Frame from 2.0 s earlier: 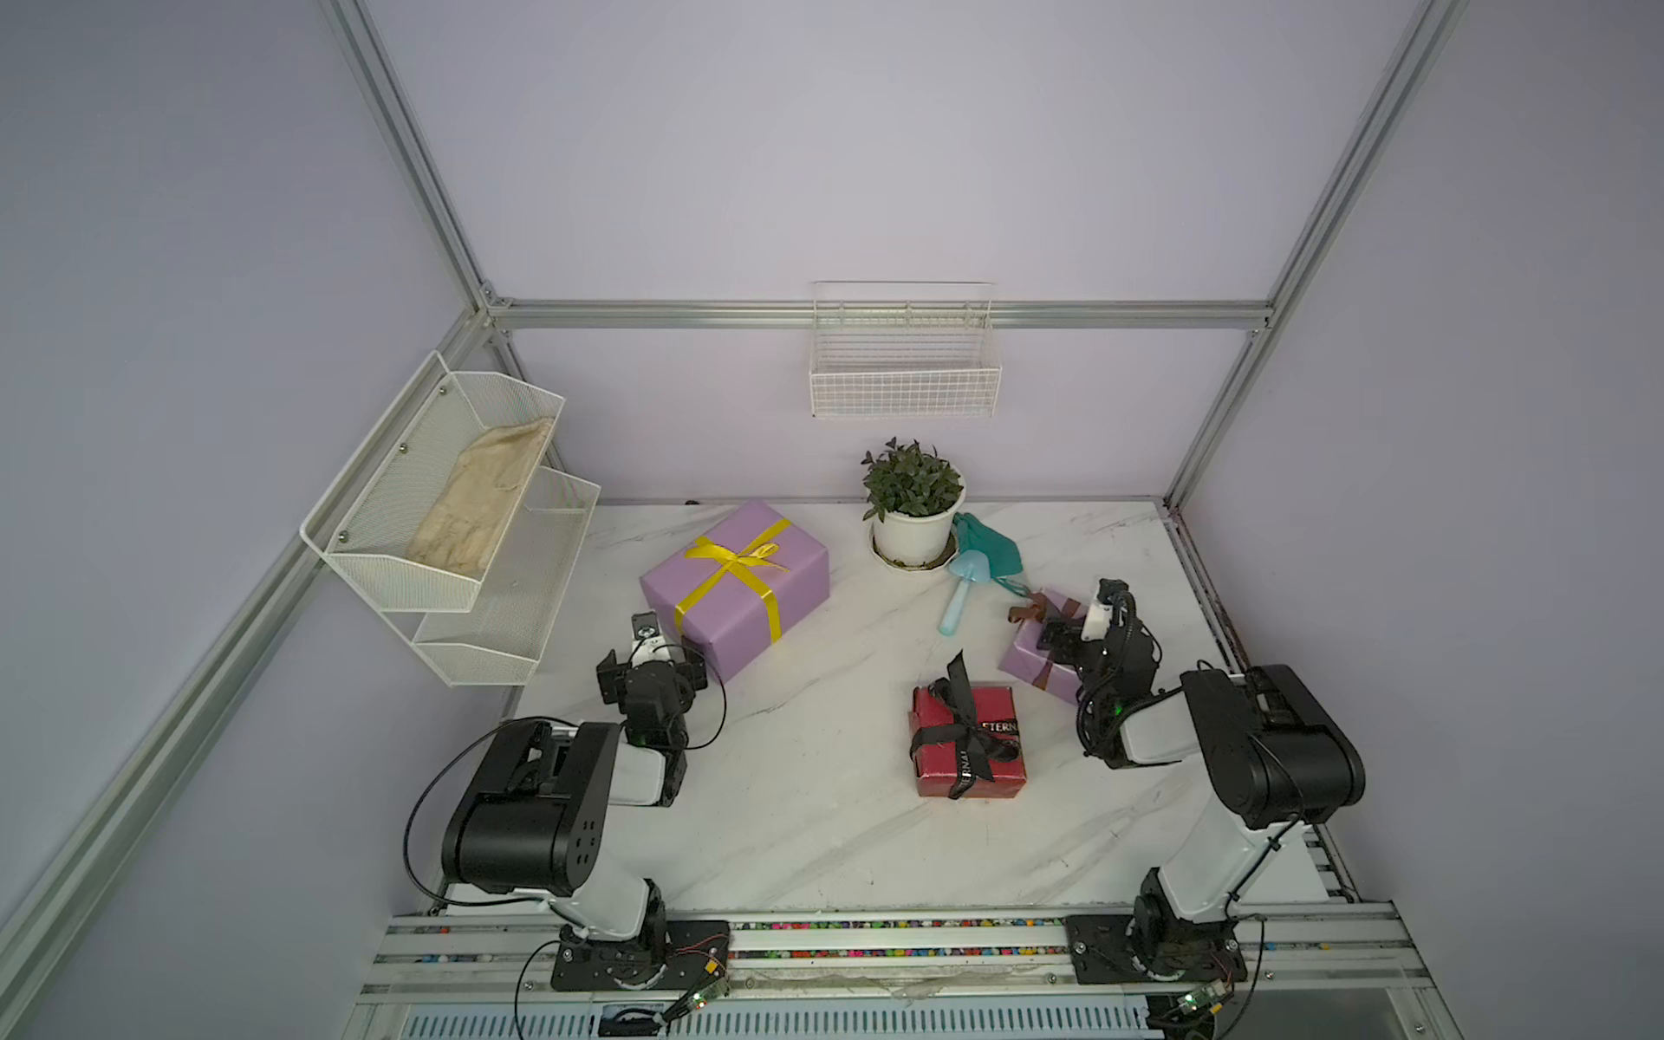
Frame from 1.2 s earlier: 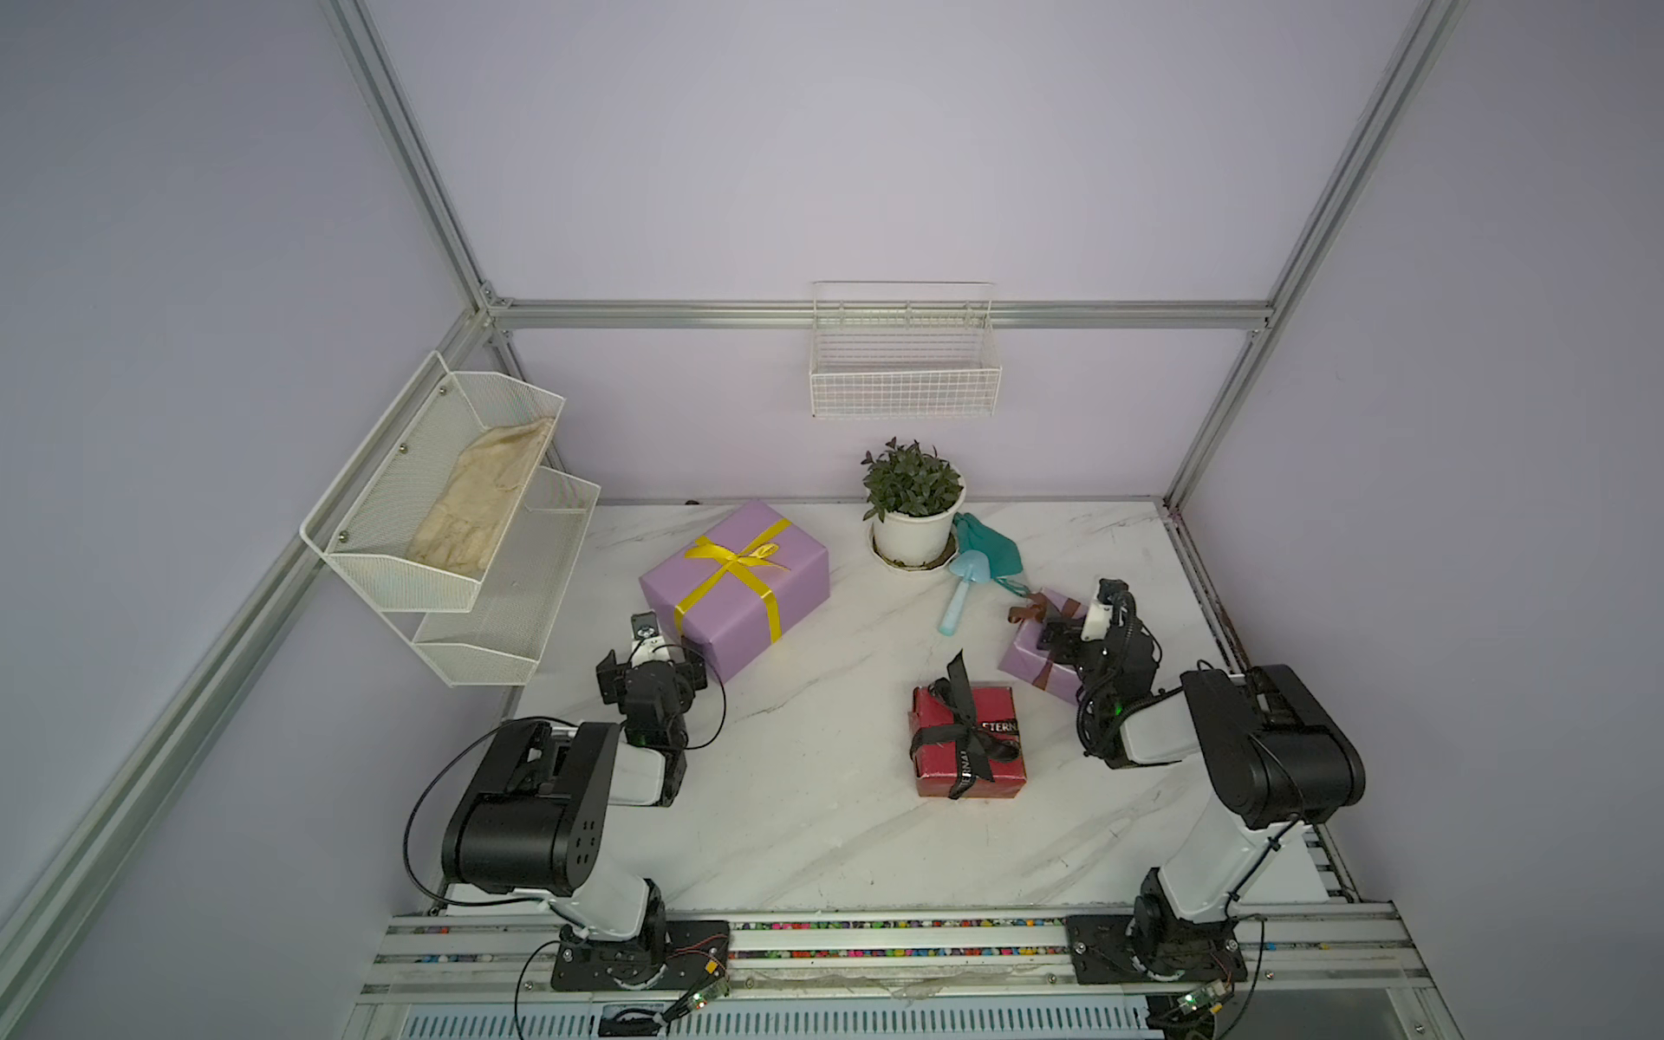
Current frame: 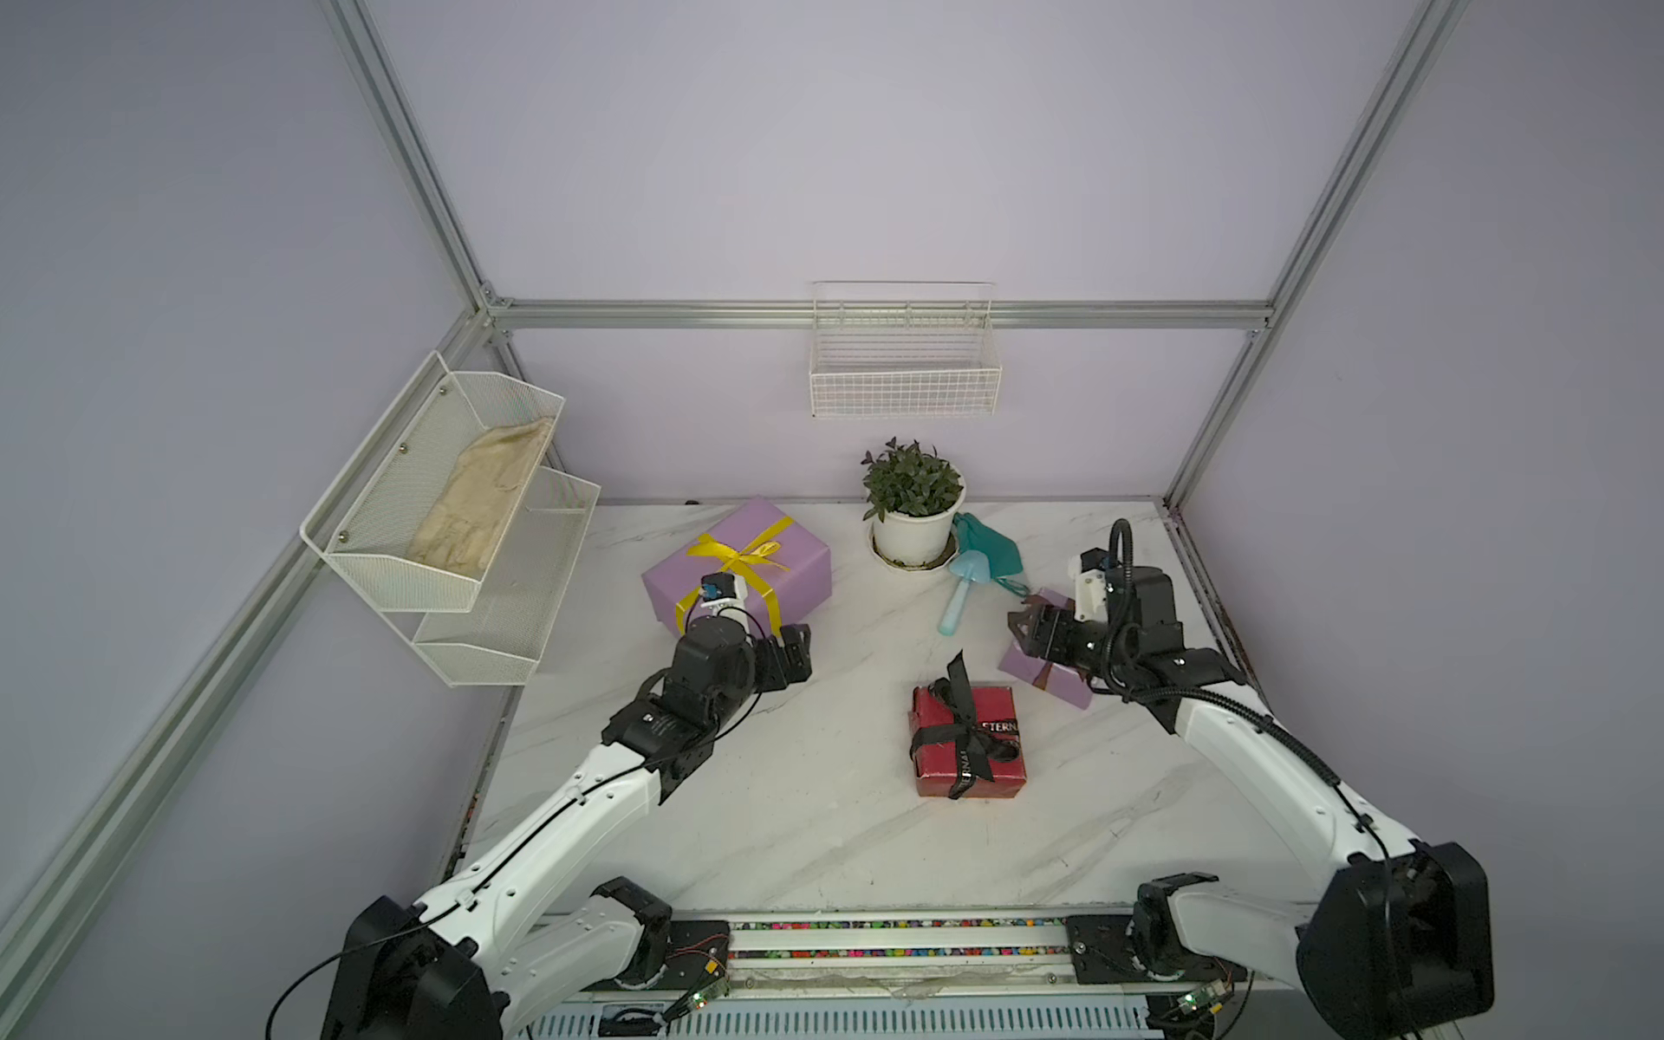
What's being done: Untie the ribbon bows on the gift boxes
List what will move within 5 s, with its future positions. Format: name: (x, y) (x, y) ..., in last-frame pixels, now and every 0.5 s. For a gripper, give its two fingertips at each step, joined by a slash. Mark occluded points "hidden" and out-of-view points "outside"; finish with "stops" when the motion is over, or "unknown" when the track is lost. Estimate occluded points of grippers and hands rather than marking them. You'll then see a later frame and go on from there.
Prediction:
red gift box: (967, 741) (967, 741) (964, 738) (962, 736) (962, 736) (958, 737) (929, 742) (910, 746) stops
black ribbon: (965, 733) (965, 733) (962, 730) (959, 726) (959, 725) (955, 726) (925, 732) (905, 736) stops
robot's left gripper: (746, 640)/(807, 630) (821, 692)/(879, 690) (831, 707)/(887, 705) (818, 705)/(876, 700) (802, 694)/(861, 686) (790, 693)/(850, 685) (794, 701)/(853, 694) (795, 687)/(854, 682) (830, 688)/(883, 690) (857, 685)/(886, 689) (872, 694)/(879, 695)
robot's right gripper: (1010, 622)/(1048, 632) (985, 723)/(1019, 737) (937, 682)/(964, 691) (954, 662)/(992, 670) (931, 680)/(965, 684) (948, 658)/(985, 661) (955, 699)/(985, 704) (906, 666)/(933, 666) (938, 722)/(969, 719) (923, 762)/(953, 755) (926, 762)/(928, 761)

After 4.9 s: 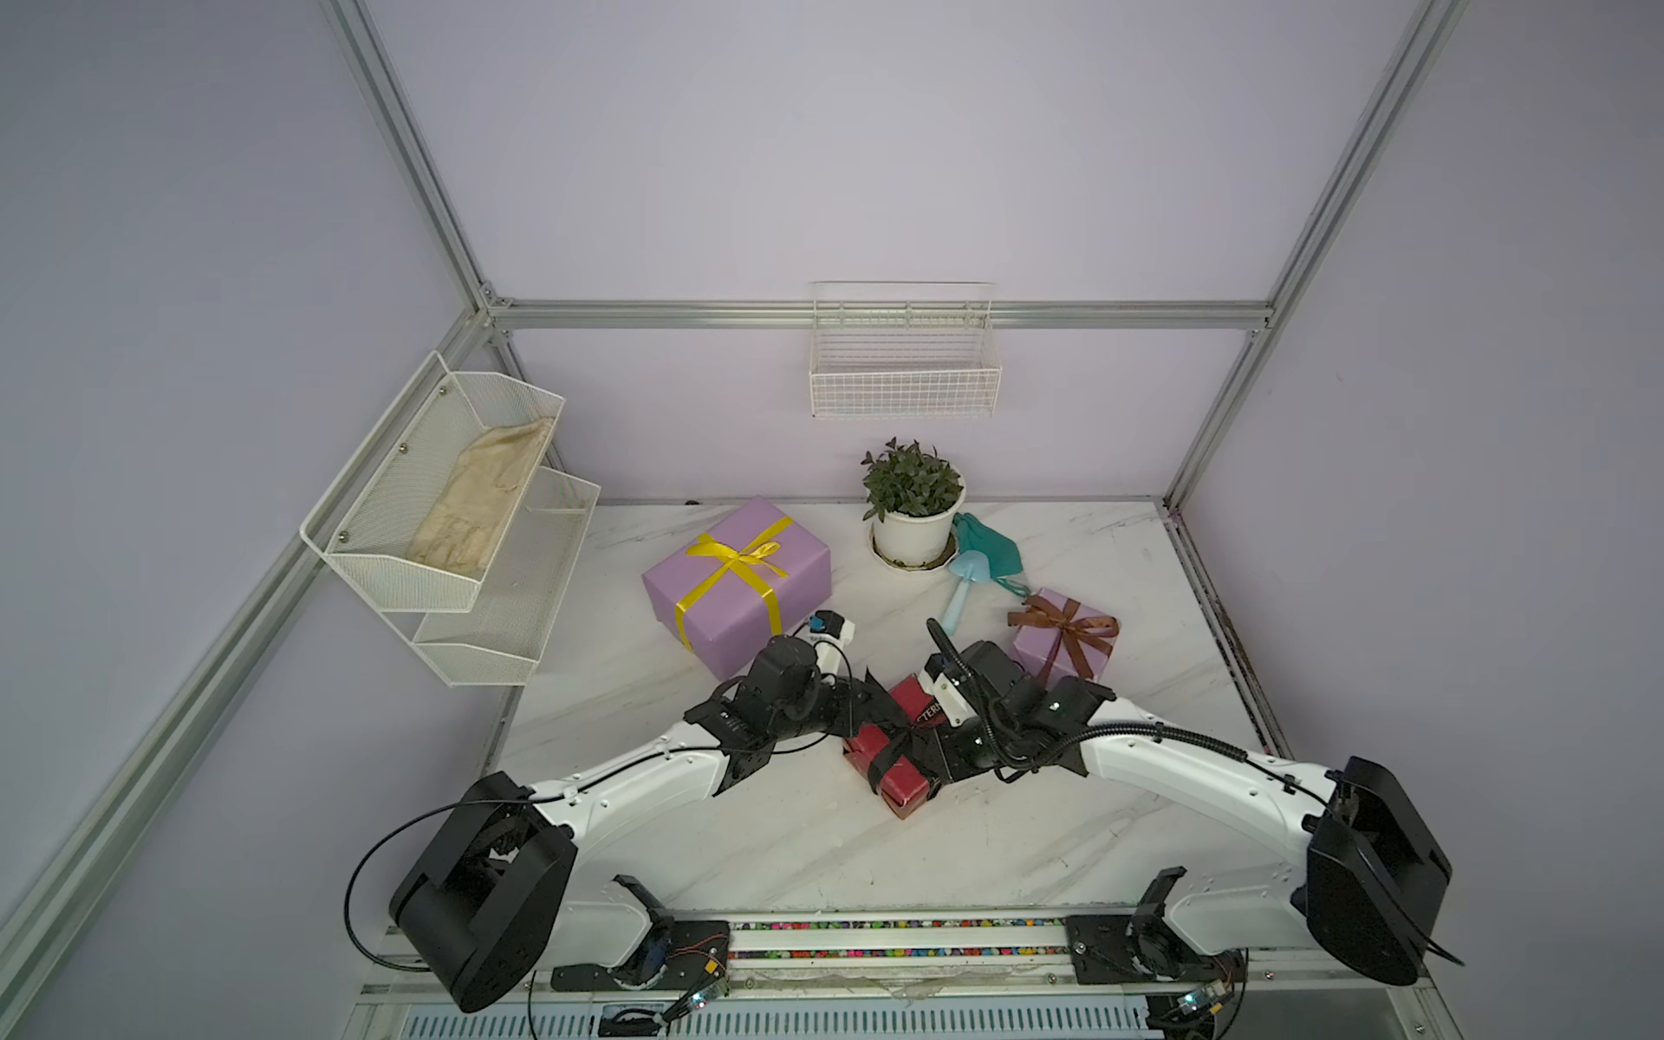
robot's left gripper: (872, 694)/(880, 695) (869, 681)/(871, 682) (824, 666)/(826, 666) (754, 650)/(756, 649) (749, 655)/(811, 646) (819, 726)/(871, 710) (854, 727)/(902, 708) (836, 686)/(882, 683) (857, 700)/(898, 728) (872, 714)/(892, 732) (874, 697)/(876, 698)
robot's right gripper: (924, 762)/(929, 760) (929, 754)/(932, 754) (976, 775)/(978, 775) (1044, 783)/(1047, 784) (990, 739)/(1057, 753) (923, 711)/(977, 716) (924, 731)/(967, 738) (944, 715)/(980, 716) (920, 724)/(950, 714) (926, 734)/(951, 724) (952, 728)/(955, 727)

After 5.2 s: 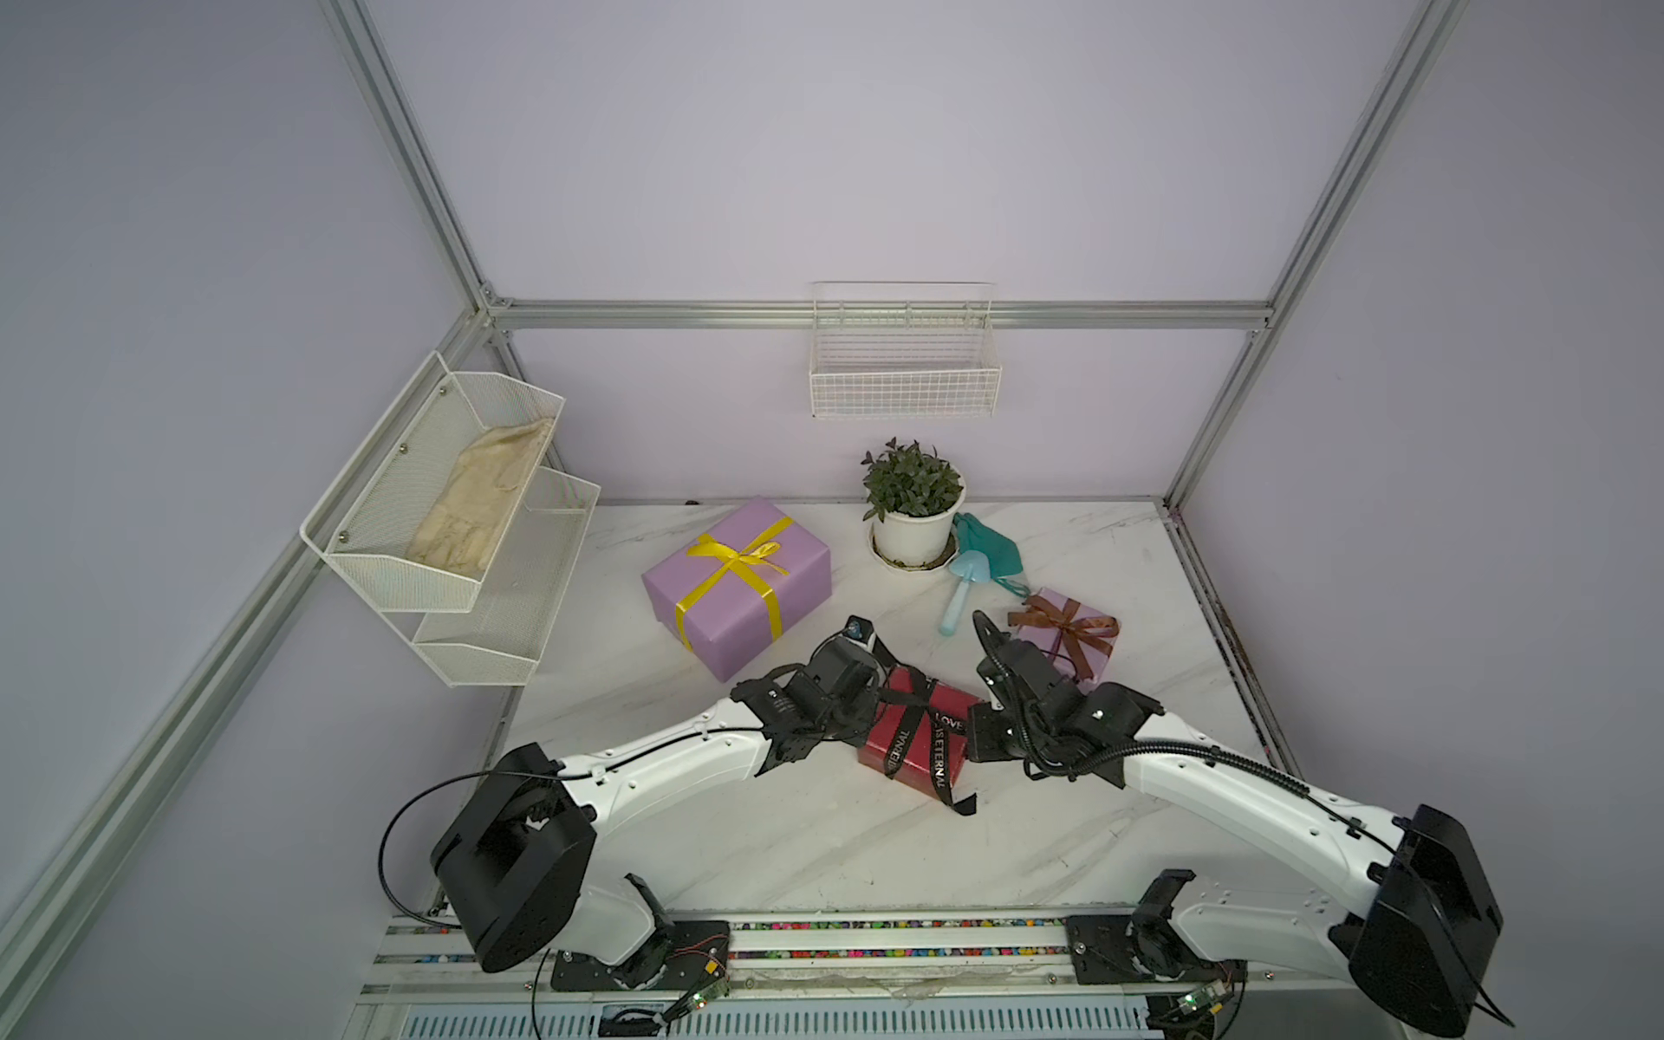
black ribbon: (920, 725) (925, 721) (931, 718) (940, 722) (959, 744) (959, 746) (958, 745) stops
robot's left gripper: (854, 698)/(856, 699) (796, 703)/(838, 708) (827, 665)/(874, 679) (849, 679)/(895, 691) (854, 676)/(899, 690) (837, 661)/(886, 671) (840, 677)/(887, 687) (841, 680)/(889, 689) (840, 689)/(887, 698) (802, 687)/(854, 692) (772, 709)/(826, 710)
robot's right gripper: (972, 731)/(975, 731) (988, 754)/(1023, 761) (930, 710)/(964, 704) (968, 728)/(971, 728) (970, 772)/(1000, 777) (954, 716)/(981, 717) (969, 739)/(995, 740) (962, 742)/(985, 742) (971, 733)/(973, 733) (930, 631)/(933, 630) (808, 646)/(842, 639)

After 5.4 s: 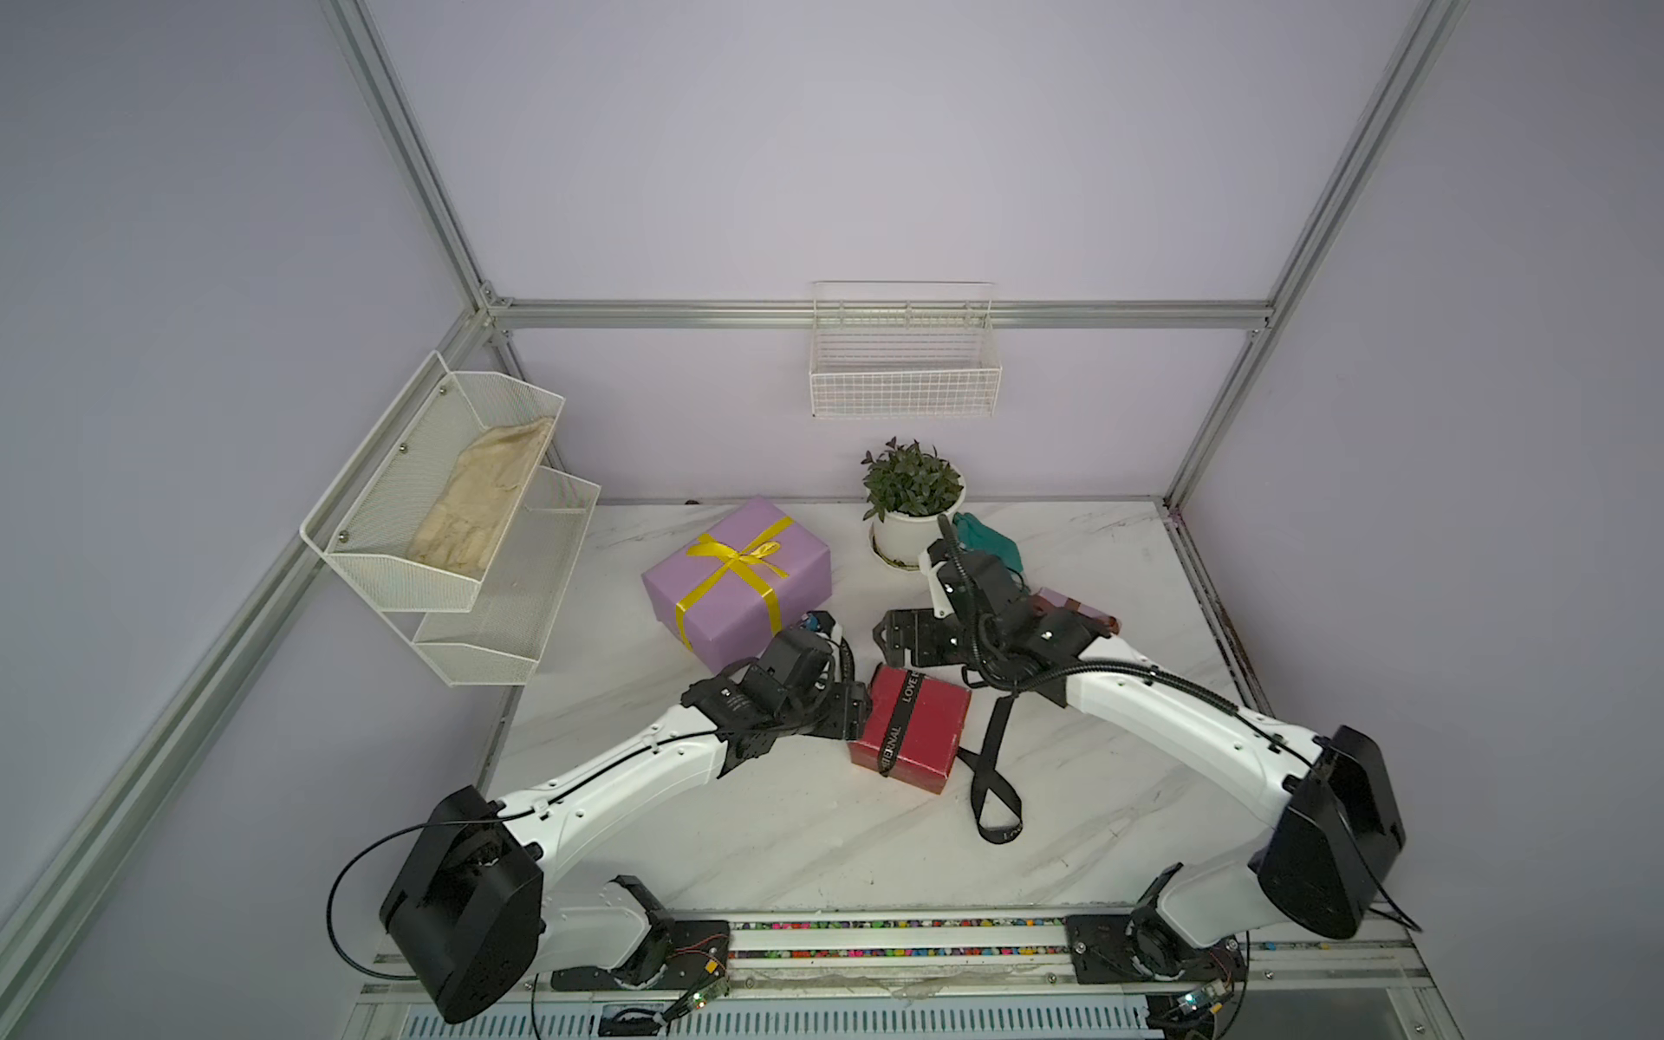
red gift box: (910, 728) (910, 728) (910, 728) (913, 729) (918, 730) (918, 725) (907, 708) (891, 688) (886, 681) (885, 685) (902, 699)
black ribbon: (949, 736) (936, 731) (935, 731) (937, 731) (938, 732) (939, 729) (930, 713) (888, 678) (871, 662) (871, 656) (870, 671)
robot's left gripper: (825, 702)/(871, 708) (881, 705)/(919, 717) (893, 708)/(920, 718) (907, 710)/(909, 712) (922, 713)/(924, 714) (938, 690)/(940, 690) (929, 667)/(931, 668) (919, 632)/(921, 632) (918, 586)/(920, 586) (914, 561)/(916, 562) (908, 560)/(910, 560)
robot's right gripper: (875, 633)/(934, 630) (967, 664)/(1027, 679) (977, 673)/(1037, 691) (974, 675)/(1034, 693) (947, 725)/(998, 741) (922, 710)/(968, 730) (913, 686)/(961, 707) (896, 663)/(947, 682) (891, 658)/(942, 676) (887, 663)/(937, 679) (913, 686)/(968, 691)

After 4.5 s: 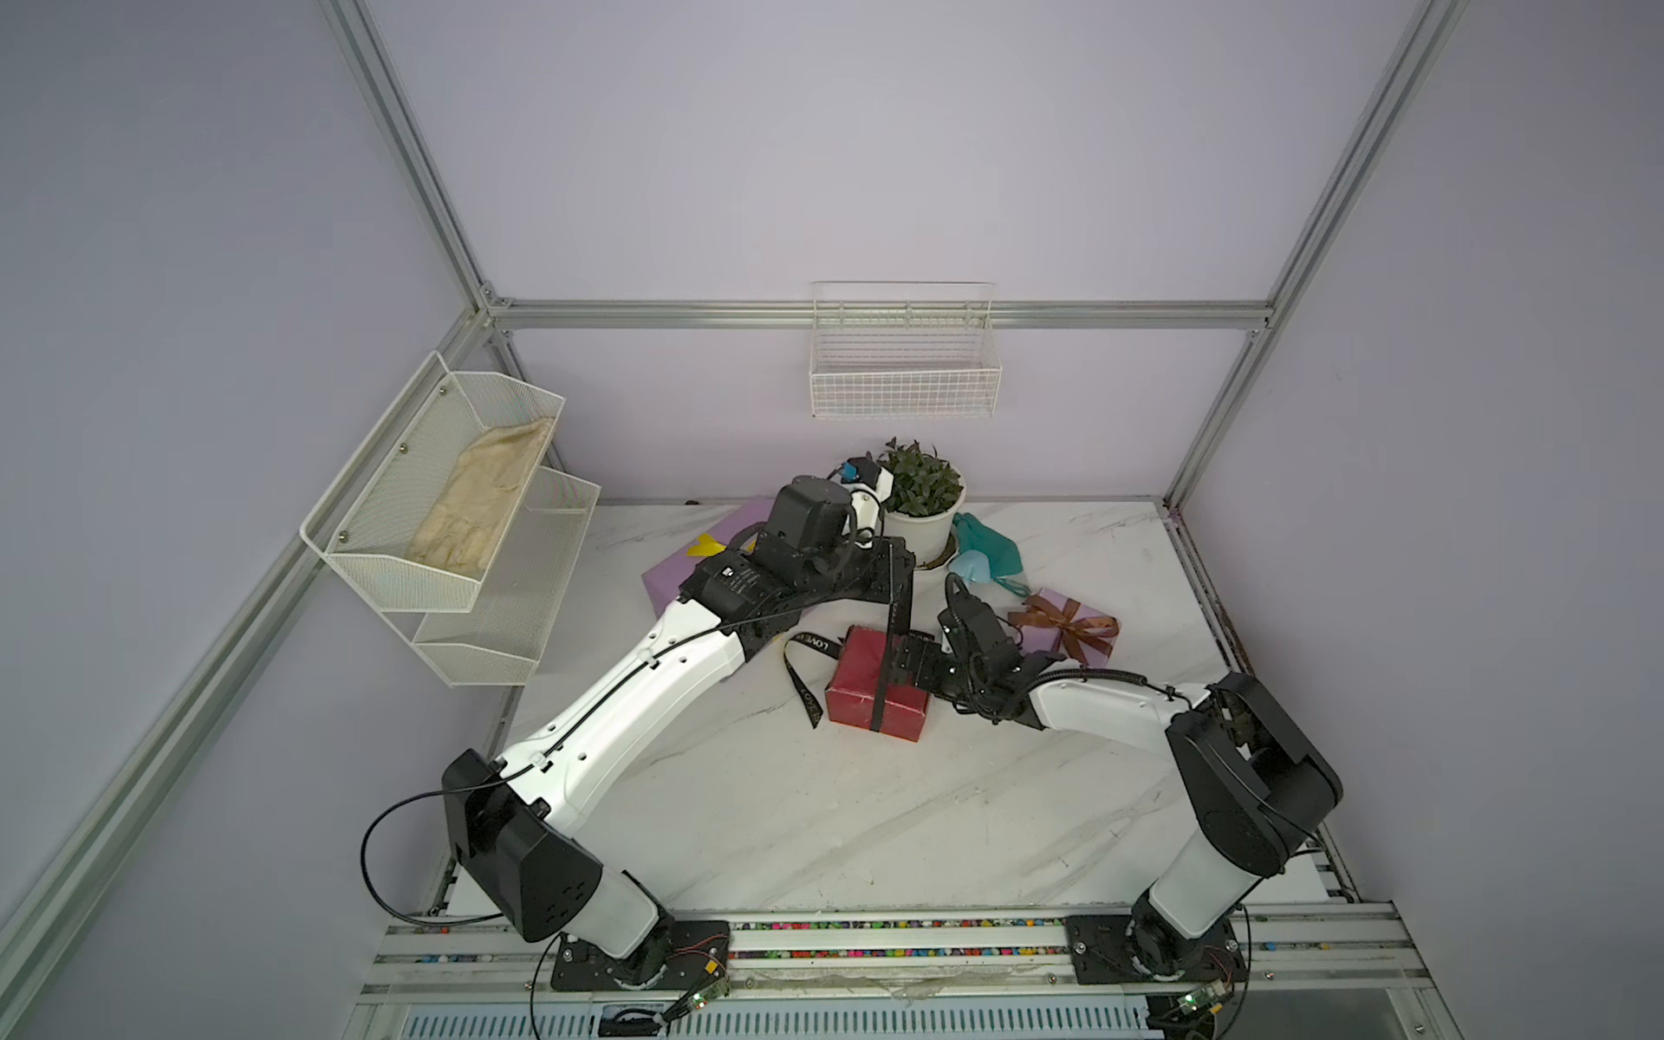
black ribbon: (871, 655) (871, 671) (855, 671) (855, 673) (855, 673) (852, 673) (850, 671) (848, 669) (843, 674) (842, 672) (876, 664)
robot's left gripper: (914, 561)/(916, 561) (908, 560)/(910, 560) (908, 559)/(910, 559) (905, 558)/(907, 558) (901, 572)/(903, 572) (902, 582)/(903, 583) (900, 586)/(902, 586) (881, 582)/(913, 583) (827, 588)/(885, 585) (838, 637)/(890, 639) (853, 650)/(901, 656)
robot's right gripper: (886, 662)/(936, 679) (911, 687)/(966, 694) (903, 644)/(953, 614) (868, 646)/(908, 602) (876, 624)/(923, 582) (879, 630)/(926, 588) (875, 615)/(888, 598) (882, 622)/(884, 620) (884, 636)/(886, 634) (886, 638)/(888, 636) (890, 619)/(892, 618)

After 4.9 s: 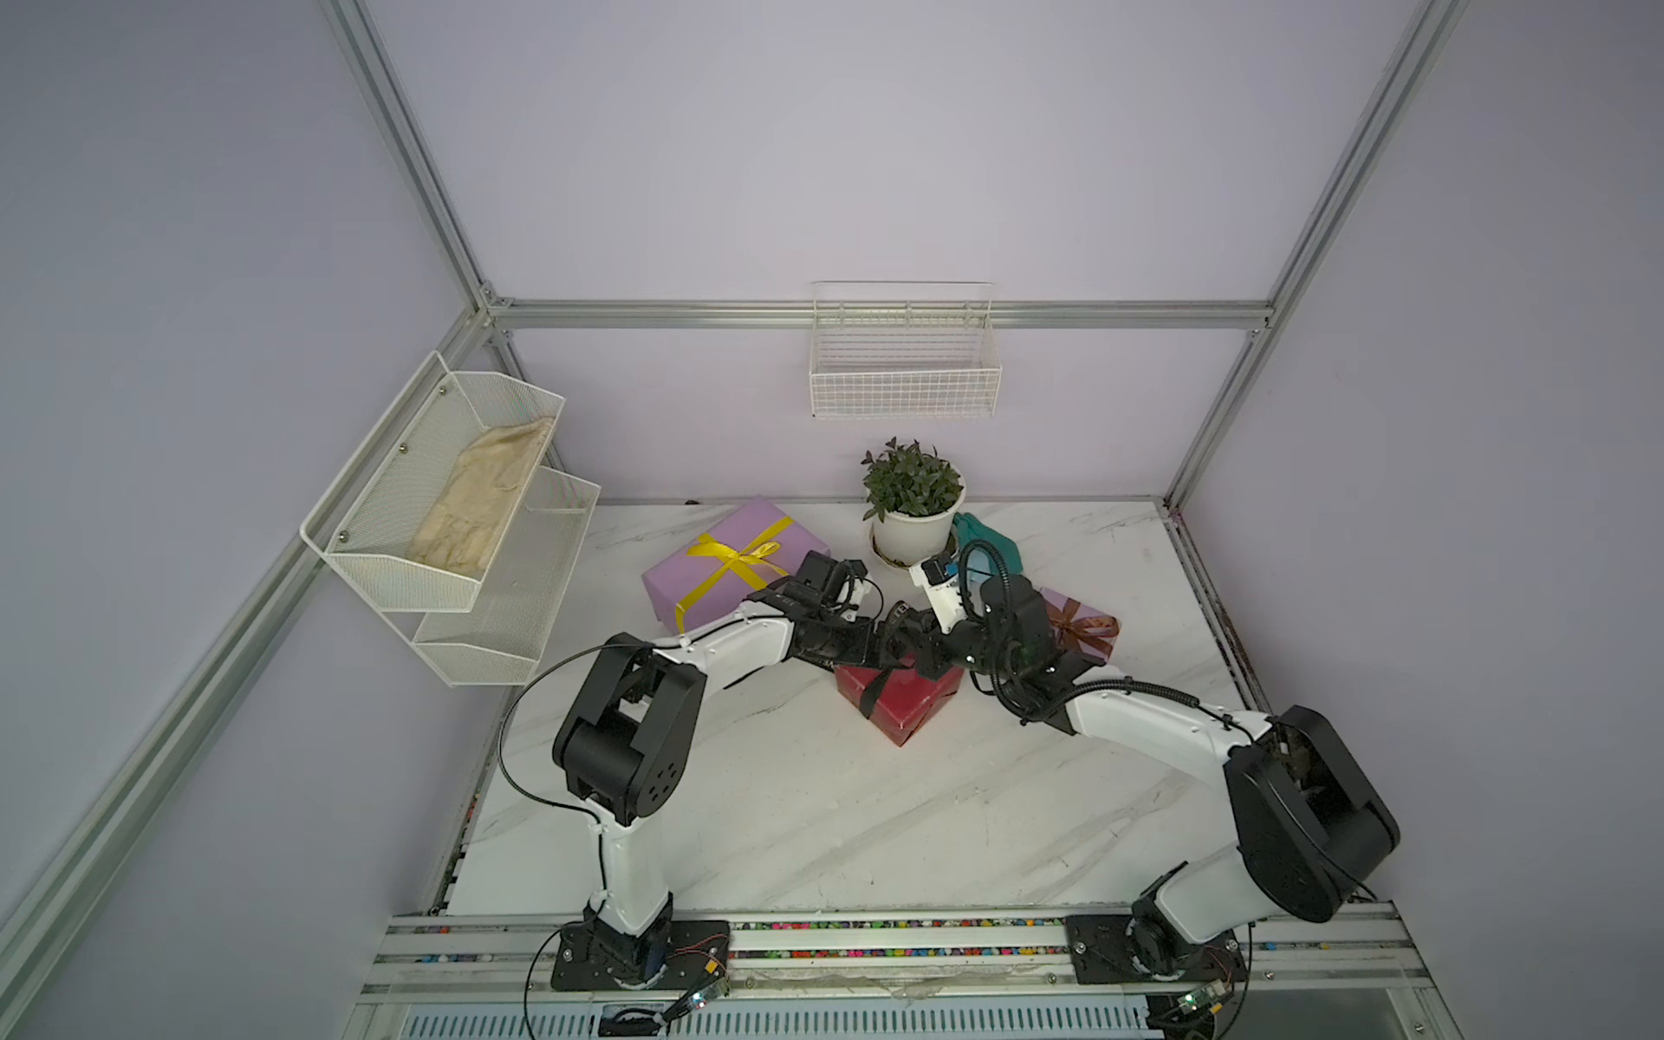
red gift box: (897, 681) (915, 694) (917, 694) (922, 704) (936, 741) (945, 755) (946, 757) (940, 752) (935, 748) (932, 745) (926, 738)
black ribbon: (874, 663) (894, 673) (900, 663) (908, 660) (928, 709) (940, 725) (945, 721) (946, 722) (947, 724) (946, 728) (933, 728)
robot's left gripper: (851, 648)/(899, 653) (863, 661)/(912, 669) (861, 666)/(911, 678) (863, 660)/(913, 672) (847, 694)/(899, 709) (846, 676)/(899, 693) (884, 666)/(939, 705) (906, 634)/(955, 672) (948, 659)/(950, 661) (953, 666)/(954, 667) (913, 653)/(915, 653)
robot's right gripper: (888, 626)/(890, 625) (900, 592)/(902, 591) (904, 588)/(905, 587) (916, 542)/(918, 540) (922, 563)/(924, 561) (936, 591)/(938, 590) (923, 597)/(925, 596) (930, 587)/(932, 586) (935, 592)/(937, 592) (938, 605)/(989, 609) (960, 681)/(1019, 692)

